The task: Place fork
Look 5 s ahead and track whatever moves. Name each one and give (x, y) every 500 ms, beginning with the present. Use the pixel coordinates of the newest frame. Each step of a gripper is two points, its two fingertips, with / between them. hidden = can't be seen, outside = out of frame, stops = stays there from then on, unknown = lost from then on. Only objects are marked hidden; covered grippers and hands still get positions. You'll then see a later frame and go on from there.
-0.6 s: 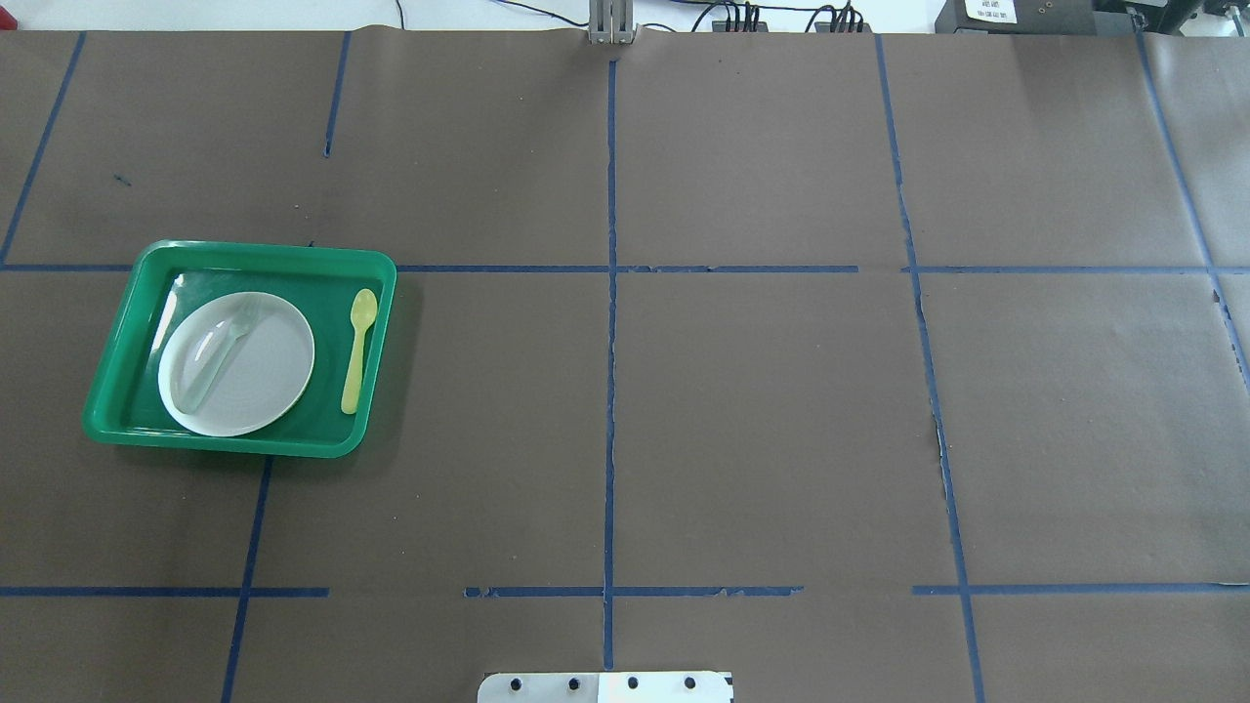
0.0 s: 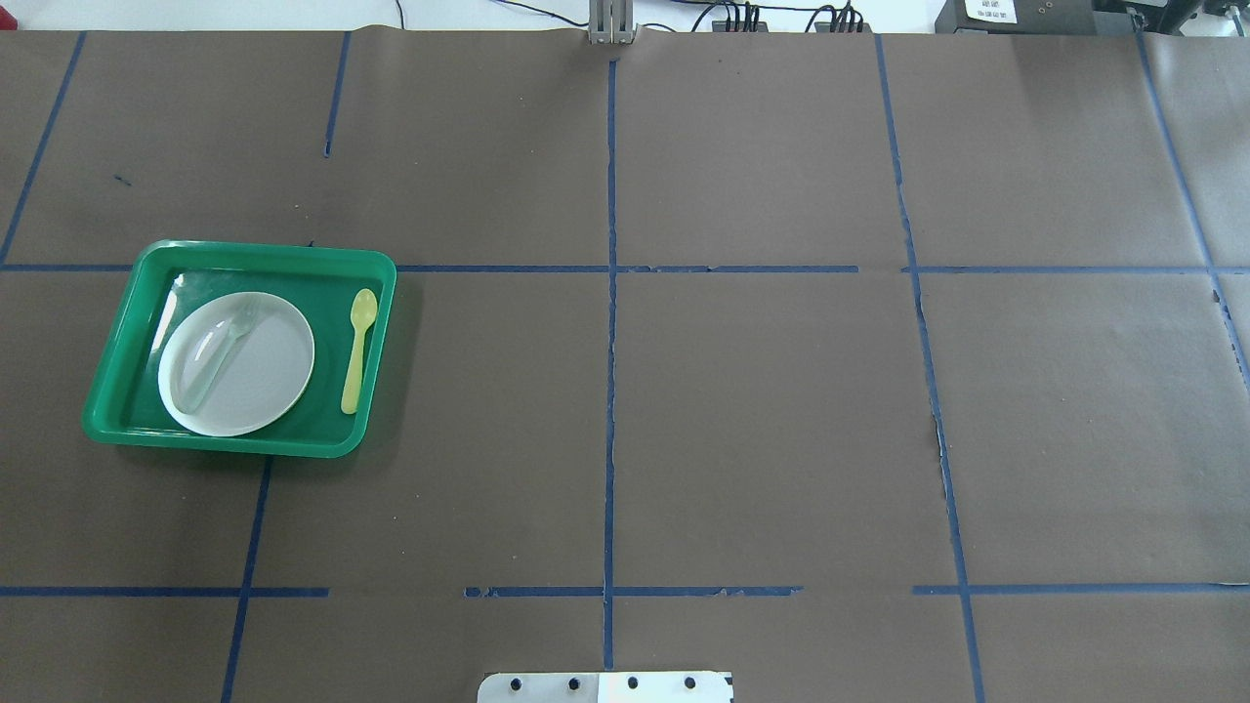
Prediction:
pale green plastic fork: (219, 359) (219, 359) (219, 359) (219, 359) (219, 359) (219, 359) (219, 359) (219, 359) (226, 361) (223, 357) (181, 346)
robot's left gripper: outside outside outside/(54, 305) (106, 334)/(181, 340) (167, 341)/(238, 348) (178, 343)/(245, 350) (192, 347)/(257, 353) (203, 354)/(258, 359) (229, 357)/(241, 358) (225, 355)/(236, 356) (172, 346)/(183, 347)

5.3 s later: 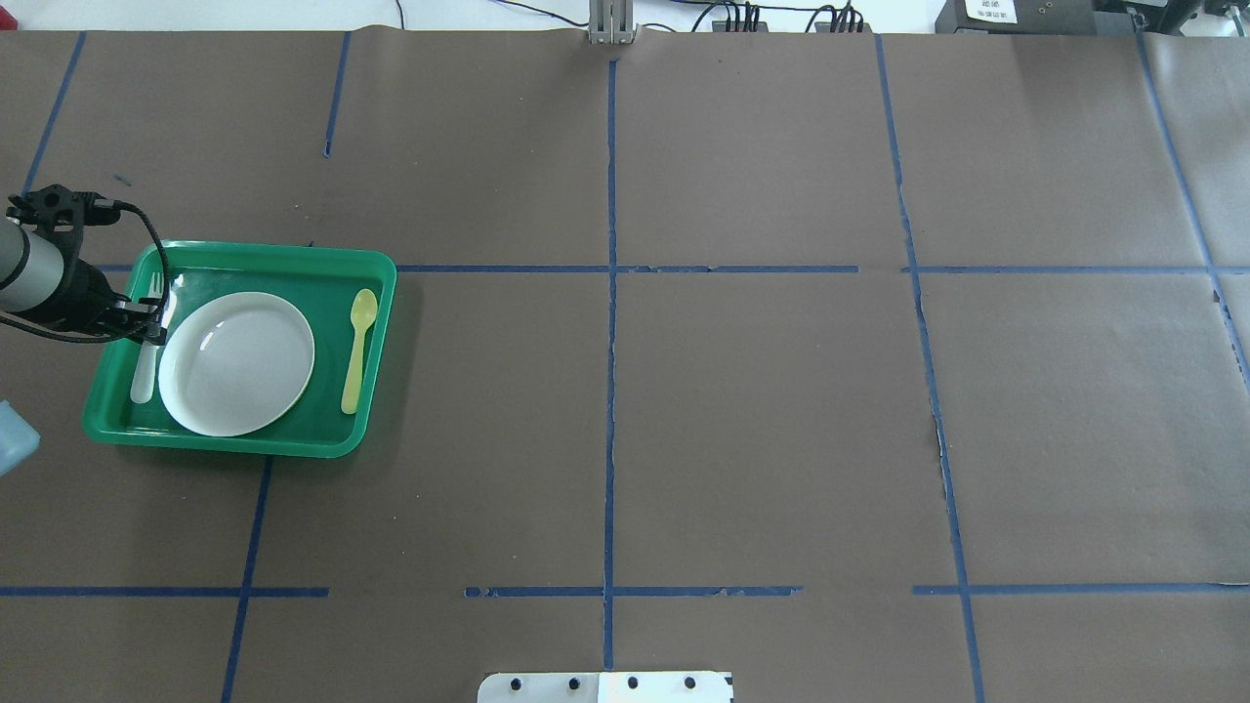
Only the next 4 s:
robot's left gripper: (145, 336)/(156, 336) (139, 334)/(150, 334) (127, 340)/(161, 340) (67, 286)/(134, 290) outside outside outside outside outside

